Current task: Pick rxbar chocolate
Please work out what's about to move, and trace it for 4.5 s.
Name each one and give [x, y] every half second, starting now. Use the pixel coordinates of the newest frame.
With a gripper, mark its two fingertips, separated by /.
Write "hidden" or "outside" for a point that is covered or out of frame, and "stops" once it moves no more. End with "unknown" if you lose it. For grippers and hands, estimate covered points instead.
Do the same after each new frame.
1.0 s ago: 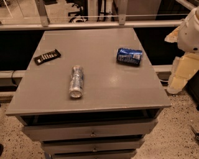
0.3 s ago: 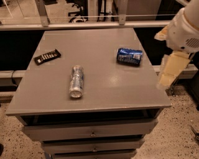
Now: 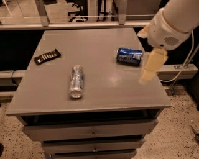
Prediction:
black rxbar chocolate bar: [47, 57] [47, 57] [47, 57] [47, 57] [47, 57] [47, 57] [47, 57] [46, 58] [45, 59] [46, 51]
robot gripper: [143, 82]/[139, 35] [110, 75]/[108, 31] [87, 71]/[88, 30] [70, 68]/[72, 31] [53, 66]/[57, 33] [43, 67]/[50, 38] [40, 67]/[49, 41] [42, 64]/[48, 50] [43, 62]/[46, 56] [45, 54]/[47, 48]

